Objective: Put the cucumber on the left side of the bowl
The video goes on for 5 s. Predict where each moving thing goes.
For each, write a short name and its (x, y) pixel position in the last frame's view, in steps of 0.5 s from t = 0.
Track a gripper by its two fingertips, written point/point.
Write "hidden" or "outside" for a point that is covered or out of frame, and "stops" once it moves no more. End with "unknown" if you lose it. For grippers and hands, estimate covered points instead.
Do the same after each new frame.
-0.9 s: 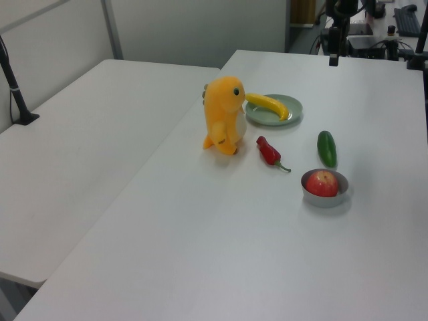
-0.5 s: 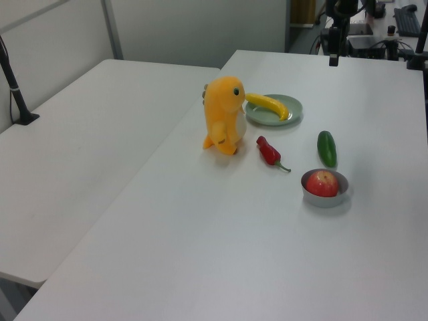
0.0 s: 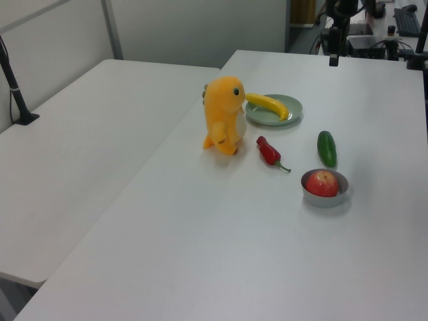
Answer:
gripper: (341, 52)/(334, 65) (341, 52)/(334, 65) (340, 53)/(333, 67) (340, 55)/(333, 69) (340, 55)/(333, 70) (343, 57)/(330, 71) (345, 80)/(324, 92) (341, 114)/(315, 121) (342, 133)/(316, 138) (337, 142)/(313, 147) (330, 147)/(317, 150)

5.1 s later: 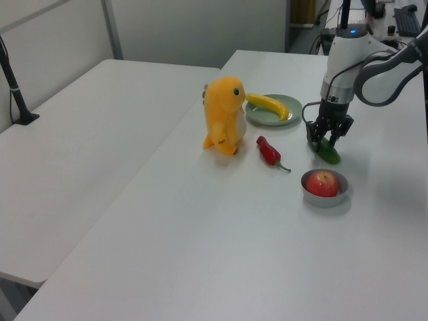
green cucumber: (324, 148) (322, 144) (318, 125) (310, 119) (310, 142) (325, 187) (325, 215) (317, 226) stops
gripper: (330, 147)/(317, 150) (329, 144)/(316, 146) (328, 121)/(315, 125) (315, 117)/(307, 124) (313, 138)/(310, 148) (331, 180)/(329, 193) (327, 214)/(326, 228) (320, 217)/(318, 234) (315, 202)/(310, 228) (304, 142)/(296, 165) (321, 80)/(317, 98)

